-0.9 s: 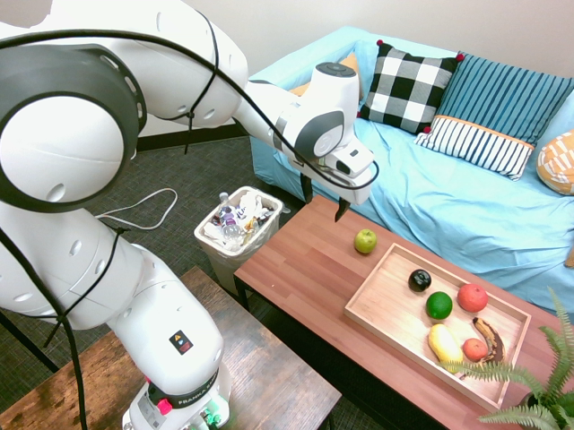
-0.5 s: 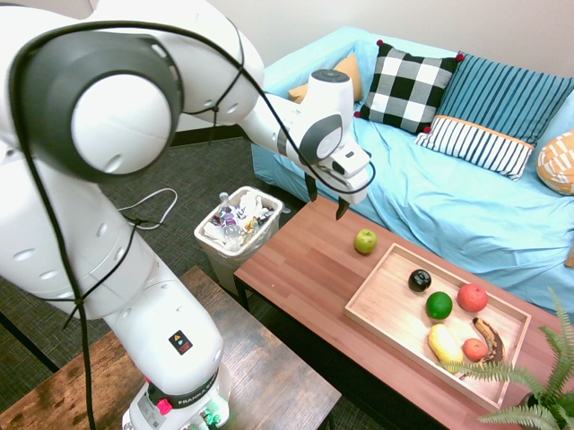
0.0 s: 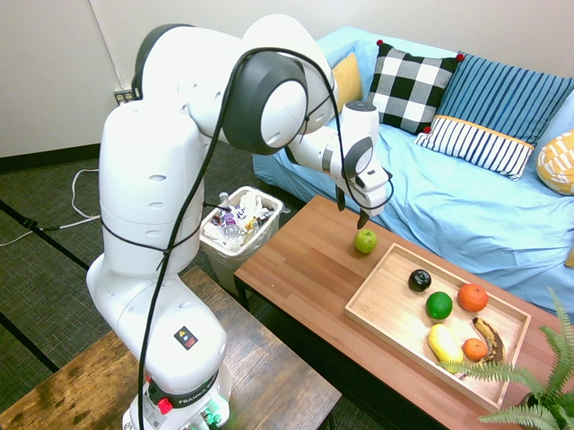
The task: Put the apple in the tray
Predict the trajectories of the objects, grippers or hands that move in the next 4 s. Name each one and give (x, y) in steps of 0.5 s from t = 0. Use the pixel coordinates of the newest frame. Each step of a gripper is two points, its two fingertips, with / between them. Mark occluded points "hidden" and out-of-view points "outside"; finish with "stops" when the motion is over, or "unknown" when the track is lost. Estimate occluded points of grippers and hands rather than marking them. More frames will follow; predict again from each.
green apple: (365, 241) (365, 241) (365, 241) (364, 241) (373, 243) (384, 245) (393, 269) (390, 303) (389, 308)
gripper: (360, 227)/(344, 210) (371, 233)/(357, 217) (372, 241)/(359, 225) (371, 250)/(359, 235) (372, 253)/(361, 237) (380, 245)/(371, 231) (400, 287)/(391, 269) (393, 319)/(385, 301) (394, 320)/(386, 302)

